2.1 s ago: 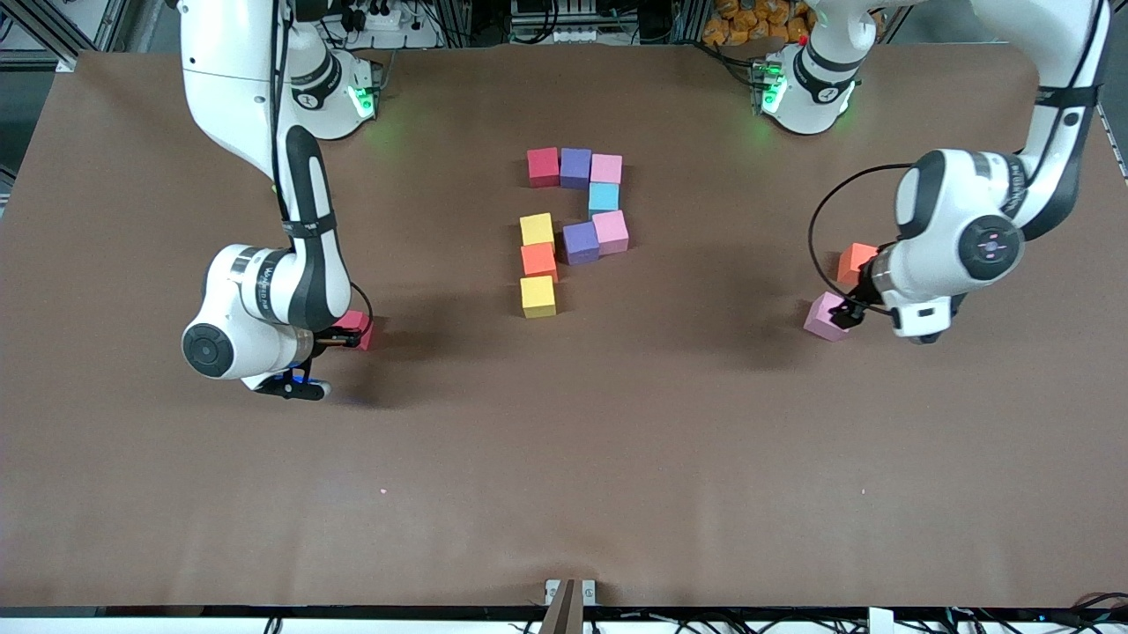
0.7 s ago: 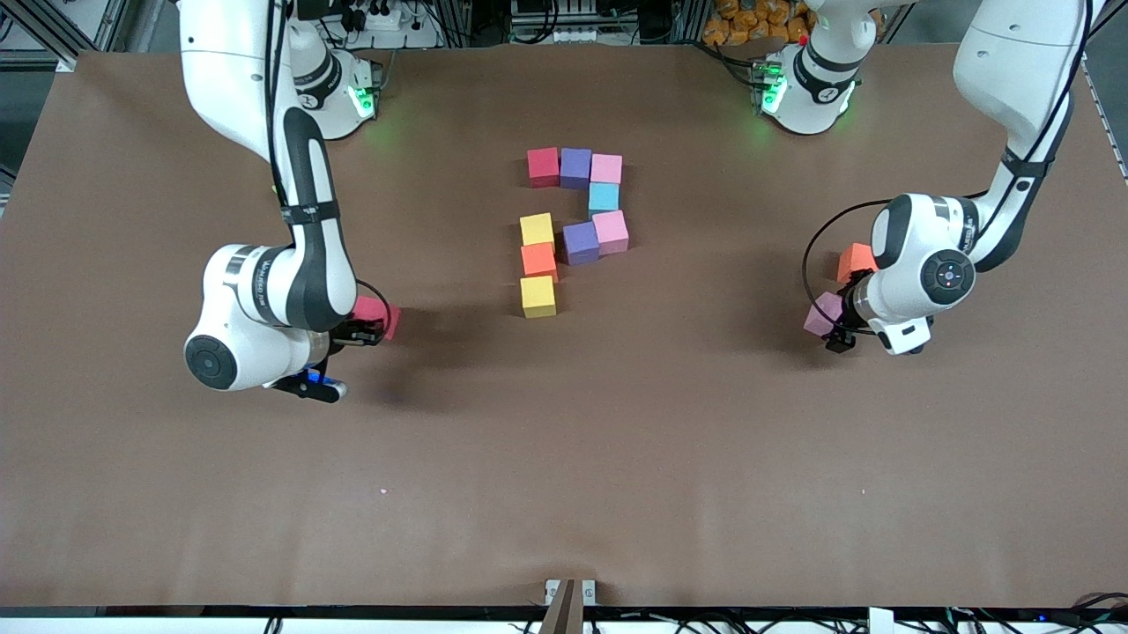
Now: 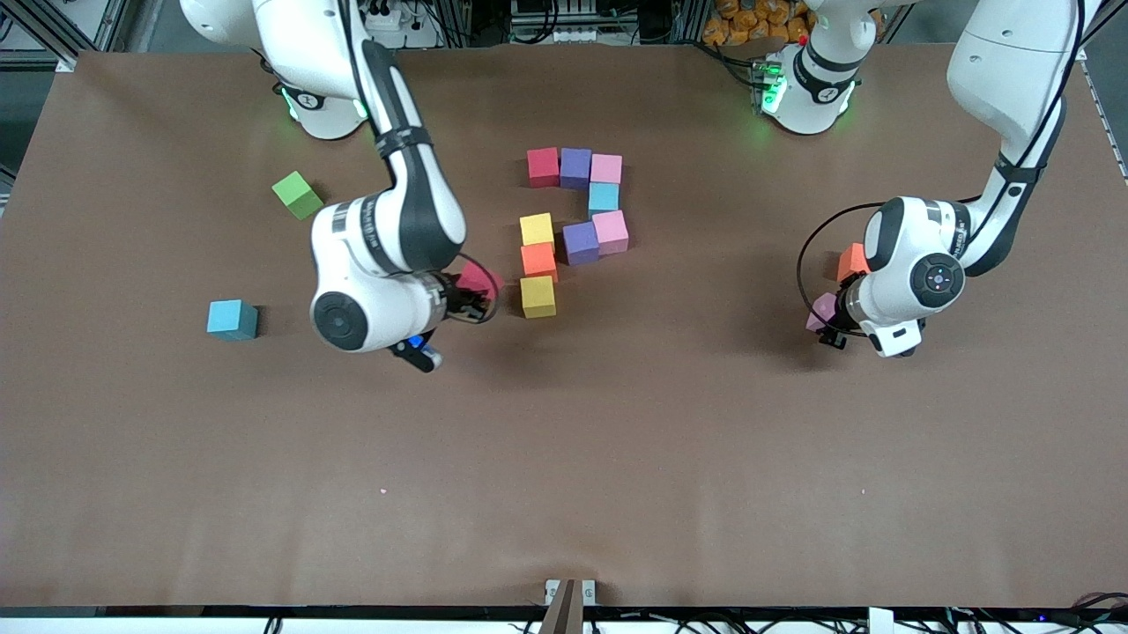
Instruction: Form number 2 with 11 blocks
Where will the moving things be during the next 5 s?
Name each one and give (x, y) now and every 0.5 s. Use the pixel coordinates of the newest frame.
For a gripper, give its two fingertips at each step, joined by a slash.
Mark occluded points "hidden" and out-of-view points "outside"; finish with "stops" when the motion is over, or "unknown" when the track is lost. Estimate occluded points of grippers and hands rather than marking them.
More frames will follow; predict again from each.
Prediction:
red block: (478, 284) (530, 265) (585, 273) (595, 281) (594, 289) (589, 293) (582, 295) stops
pink block: (827, 315) (837, 323) (830, 326) (824, 326) (819, 326) (798, 324) (772, 322) (744, 320) (710, 316) (677, 314) (673, 311)
robot's left gripper: (823, 333)/(832, 307) (837, 343)/(845, 315) (828, 345)/(834, 316) (821, 346)/(827, 318) (817, 346)/(822, 317) (813, 346)/(818, 317) (783, 343)/(786, 314) (745, 340)/(748, 312) (690, 336)/(694, 308) (672, 332)/(675, 304) (675, 329)/(678, 301)
robot's right gripper: (460, 280)/(483, 294) (509, 264)/(530, 281) (574, 262)/(588, 285) (584, 269)/(592, 293) (588, 273)/(594, 297) (577, 284)/(582, 307) (572, 285)/(576, 308) stops

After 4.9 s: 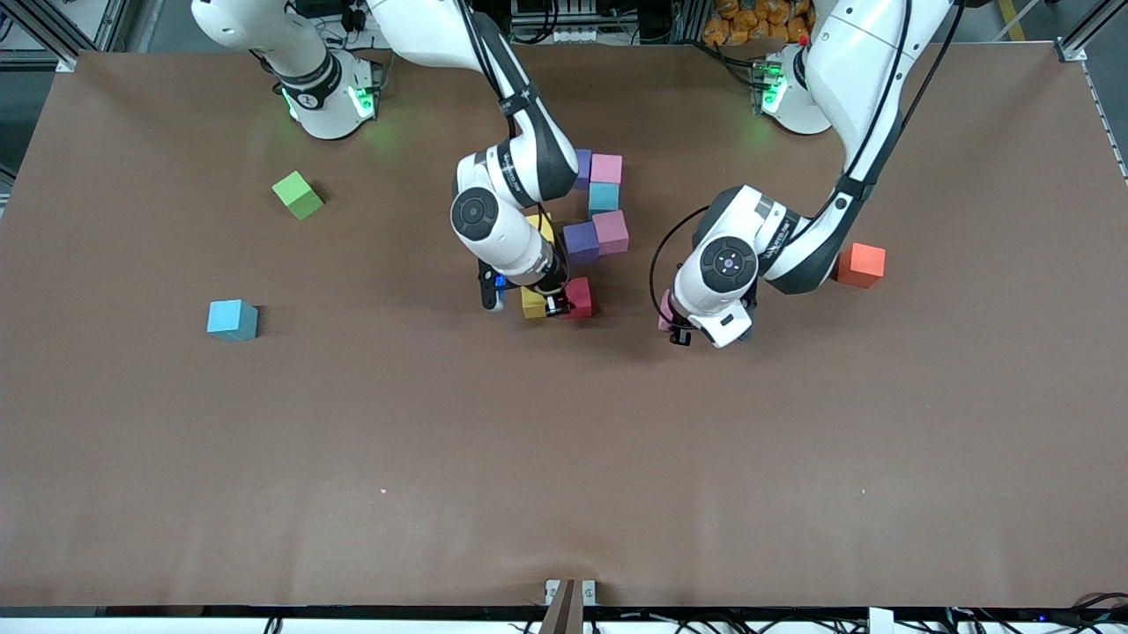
pink block: (675, 312) (666, 310) (653, 302) (646, 299) (637, 294) (625, 293) (616, 292) stops
robot's left gripper: (674, 330)/(678, 302) (665, 329)/(668, 301) (652, 318)/(655, 291) (645, 314)/(648, 286) (633, 307)/(635, 280) (621, 308)/(623, 281) (613, 306)/(615, 279) (611, 307)/(613, 280) (609, 318)/(610, 279) (616, 324)/(617, 279) (634, 330)/(638, 283)
robot's right gripper: (567, 283)/(570, 306) (566, 281)/(570, 307) (562, 267)/(568, 309) (565, 265)/(572, 308) (548, 268)/(556, 314) (476, 280)/(494, 326) (389, 291)/(419, 335) (299, 306)/(339, 343) (161, 287)/(226, 299) (117, 277)/(189, 280) (60, 276)/(142, 272)

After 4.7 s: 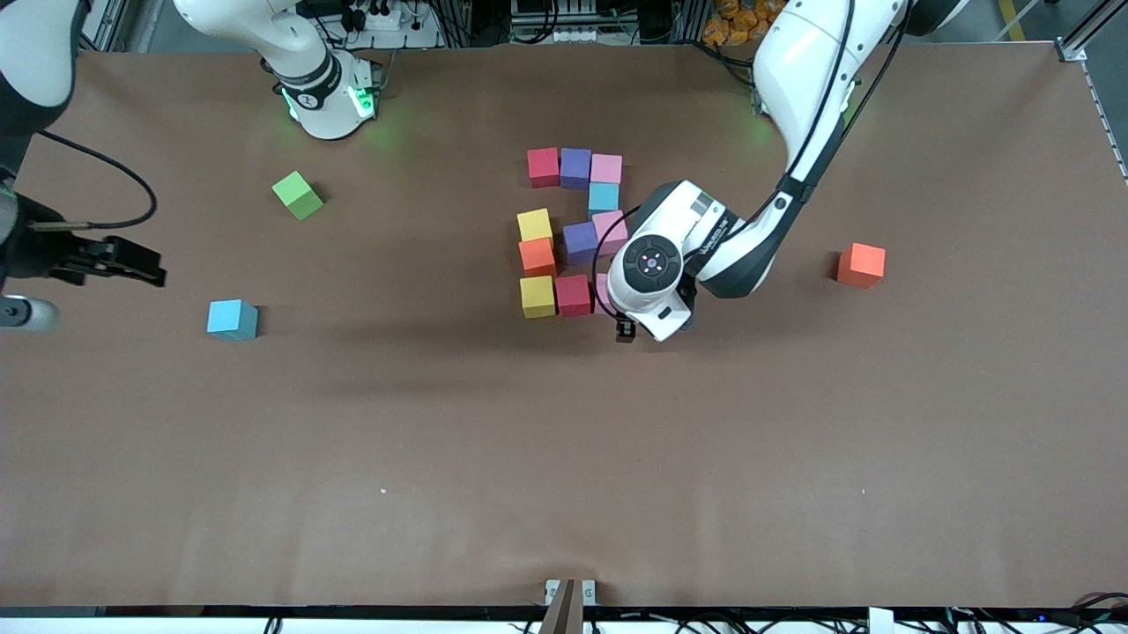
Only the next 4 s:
robot's left gripper: (622, 327)/(624, 280) (642, 333)/(649, 285) (682, 348)/(695, 297) (748, 361)/(769, 310) (808, 344)/(839, 295) (853, 305)/(901, 267) (905, 267)/(968, 244) (925, 220)/(1000, 214) (910, 197)/(987, 198)
robot's right gripper: (86, 278)/(160, 279) (53, 275)/(139, 268) (31, 255)/(118, 250) (44, 254)/(129, 248) stops

